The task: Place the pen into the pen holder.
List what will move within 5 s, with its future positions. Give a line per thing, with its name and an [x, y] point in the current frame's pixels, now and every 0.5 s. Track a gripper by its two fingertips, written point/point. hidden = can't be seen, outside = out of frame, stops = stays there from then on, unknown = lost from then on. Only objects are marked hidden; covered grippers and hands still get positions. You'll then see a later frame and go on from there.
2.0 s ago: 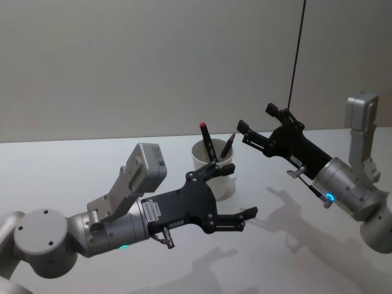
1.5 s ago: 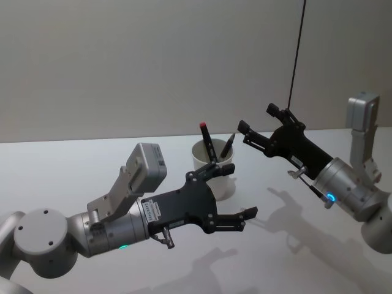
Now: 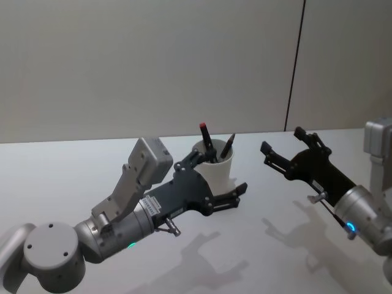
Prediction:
left gripper: [214, 153]/[245, 186] [198, 146]/[233, 173] [180, 140]/[219, 163] [174, 140]/[213, 161] [167, 139]/[207, 159] [162, 138]/[203, 157] stops
right gripper: [264, 145]/[297, 130] [281, 159]/[318, 146] [298, 170]/[339, 159] [300, 171]/[341, 160] [301, 172]/[343, 160] stops

